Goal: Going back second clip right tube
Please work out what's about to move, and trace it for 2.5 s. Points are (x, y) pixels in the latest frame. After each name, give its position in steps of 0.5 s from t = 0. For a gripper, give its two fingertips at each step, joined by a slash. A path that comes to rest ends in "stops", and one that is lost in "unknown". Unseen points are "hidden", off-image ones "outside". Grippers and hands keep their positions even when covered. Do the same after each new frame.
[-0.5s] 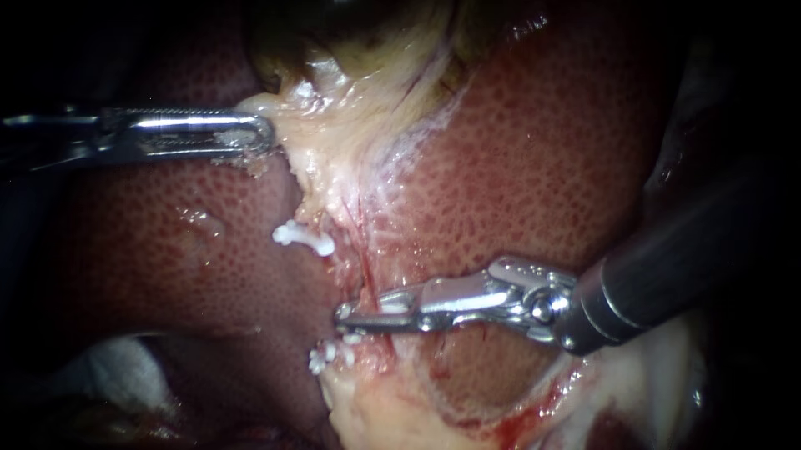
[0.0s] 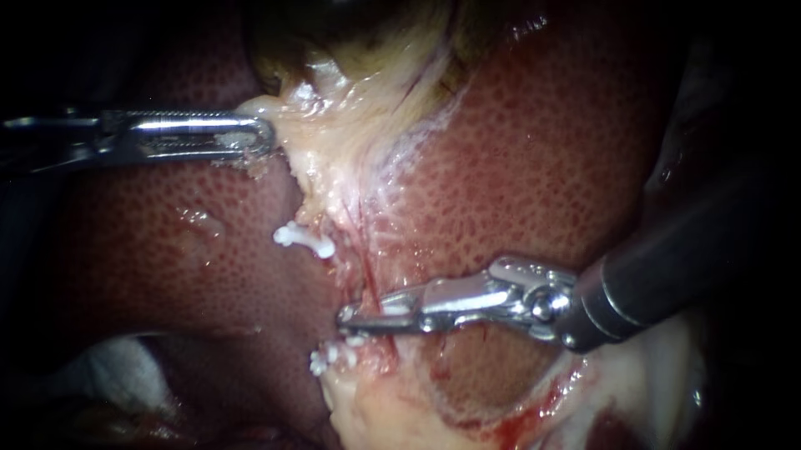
white surgical clip: (376, 311) (373, 301) (373, 306) (382, 308) (392, 309) (399, 310)
gallbladder with pale neck: (359, 85) (359, 85) (359, 85) (366, 85) (373, 85) (378, 85)
left gripper: (272, 125)/(272, 141) (272, 126)/(272, 143) (269, 127)/(269, 144) (300, 149)/(300, 165) (331, 171)/(332, 187) (355, 189)/(357, 204)
right gripper: (343, 311)/(339, 325) (378, 275)/(353, 329) (429, 261)/(423, 319) (447, 247)/(444, 309) (465, 234)/(466, 299) (479, 222)/(483, 291)

